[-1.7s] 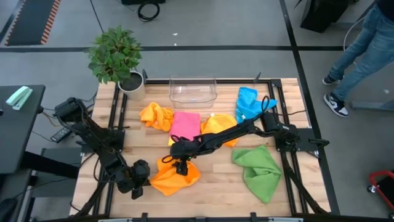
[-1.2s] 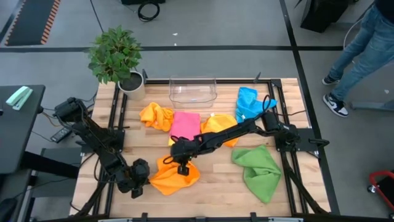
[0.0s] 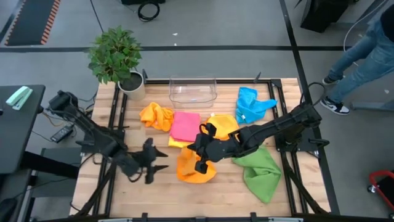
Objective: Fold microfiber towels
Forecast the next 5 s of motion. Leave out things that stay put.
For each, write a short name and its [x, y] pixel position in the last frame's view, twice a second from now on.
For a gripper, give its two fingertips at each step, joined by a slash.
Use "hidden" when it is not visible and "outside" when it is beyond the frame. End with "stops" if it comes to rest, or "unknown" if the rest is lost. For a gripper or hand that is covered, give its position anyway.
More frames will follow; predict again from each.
orange microfiber towel: [195, 165] [196, 165] [194, 165] [186, 153] [179, 132] [176, 173] [179, 180] [182, 187] [183, 144] [177, 140] [177, 170]
robot's left gripper: [169, 157]/[169, 167] [179, 152]/[180, 161] [179, 159]/[179, 160] [157, 147]/[157, 147] [146, 125]/[146, 125] [138, 198]/[138, 198] [141, 194]/[141, 194] [150, 177]/[150, 177] [151, 131]/[151, 131] [140, 146]/[140, 146] [141, 204]/[141, 204]
robot's right gripper: [188, 147]/[188, 147] [188, 147]/[188, 147] [191, 146]/[191, 146] [203, 130]/[203, 130] [209, 109]/[209, 109] [201, 190]/[201, 190] [206, 193]/[206, 193] [212, 174]/[212, 174] [206, 117]/[206, 117] [205, 140]/[205, 140] [211, 203]/[211, 203]

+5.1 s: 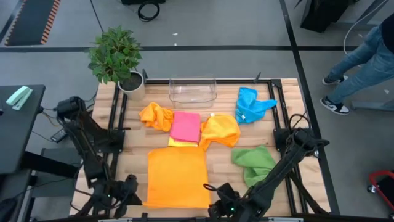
orange microfiber towel: [177, 178] [177, 173] [177, 167] [178, 166] [178, 165] [178, 165] [179, 165] [180, 165] [180, 168] stops
robot's left gripper: [140, 205]/[140, 205] [146, 177]/[146, 177] [145, 157]/[145, 157] [143, 148]/[147, 154] [145, 156]/[148, 165] [150, 159]/[152, 169] [153, 181]/[152, 187] [151, 198]/[151, 199] [160, 179]/[160, 179] [163, 200]/[163, 201] [165, 181]/[165, 181]
robot's right gripper: [211, 207]/[211, 207] [205, 170]/[205, 170] [205, 147]/[205, 147] [202, 143]/[205, 141] [196, 174]/[203, 168] [192, 182]/[199, 177] [194, 184]/[201, 180] [195, 170]/[201, 165] [194, 178]/[195, 177] [214, 175]/[214, 175] [201, 179]/[201, 179]

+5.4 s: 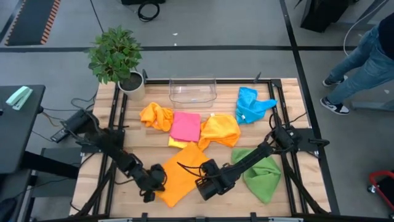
orange microfiber towel: [182, 174] [191, 176] stops
robot's left gripper: [163, 191]/[163, 191] [170, 192]/[170, 192] [153, 186]/[152, 187] [157, 187]/[156, 188] [164, 190]/[164, 191] [168, 190]/[168, 190] [151, 194]/[150, 194] [161, 194]/[161, 194] [165, 191]/[165, 192] [170, 189]/[170, 189] [166, 190]/[166, 190]
robot's right gripper: [210, 174]/[210, 174] [209, 170]/[209, 170] [190, 192]/[190, 192] [190, 182]/[190, 182] [192, 182]/[192, 182] [193, 183]/[193, 183] [189, 189]/[189, 189] [193, 194]/[193, 194] stops

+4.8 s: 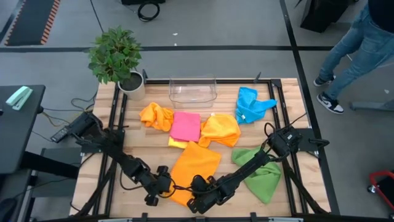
robot's left gripper: [168, 191]/[168, 192] [162, 191]/[162, 191] [157, 188]/[157, 188] [166, 187]/[166, 187] [164, 190]/[164, 190] [167, 196]/[167, 196] [170, 195]/[169, 196] [179, 198]/[179, 198] [186, 162]/[186, 162] [185, 164]/[185, 165] [168, 176]/[168, 177]
robot's right gripper: [193, 193]/[193, 193] [193, 192]/[193, 192] [193, 192]/[193, 192] [193, 191]/[193, 191] [190, 194]/[190, 194] [199, 197]/[199, 197] [204, 188]/[205, 188] [203, 172]/[203, 172] [196, 188]/[196, 188] [200, 191]/[200, 191] [213, 188]/[213, 188]

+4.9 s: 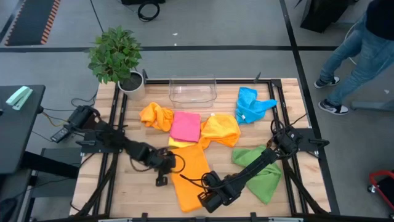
robot's left gripper: [170, 172]/[170, 172] [169, 179]/[169, 179] [178, 164]/[178, 164] [168, 179]/[168, 179] [173, 173]/[173, 174] [156, 183]/[155, 185] [165, 181]/[161, 192] [165, 181]/[162, 189] [162, 182]/[162, 182] [168, 185]/[168, 185] [163, 188]/[163, 188]
robot's right gripper: [212, 190]/[212, 190] [209, 185]/[209, 185] [207, 196]/[208, 196] [219, 188]/[219, 188] [217, 180]/[217, 180] [203, 191]/[203, 190] [202, 188]/[202, 188] [201, 187]/[201, 187] [202, 186]/[202, 186] [203, 186]/[203, 186] [205, 190]/[205, 190]

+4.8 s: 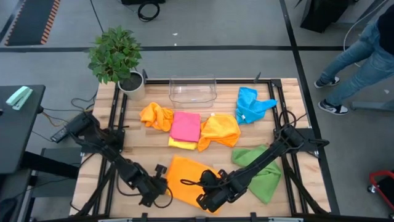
robot's left gripper: [164, 188]/[164, 189] [161, 188]/[161, 189] [160, 188]/[160, 189] [160, 188]/[160, 189] [161, 188]/[161, 188] [162, 186]/[160, 191] [165, 174]/[162, 183] [177, 161]/[177, 169] [179, 162]/[179, 162] [174, 164]/[174, 164] [163, 176]/[163, 176]
robot's right gripper: [204, 189]/[204, 189] [207, 199]/[207, 199] [216, 195]/[216, 195] [215, 192]/[215, 192] [220, 178]/[220, 178] [212, 185]/[212, 185] [217, 200]/[217, 200] [222, 188]/[229, 186] [215, 190]/[216, 190] [223, 195]/[223, 195] [221, 177]/[221, 177]

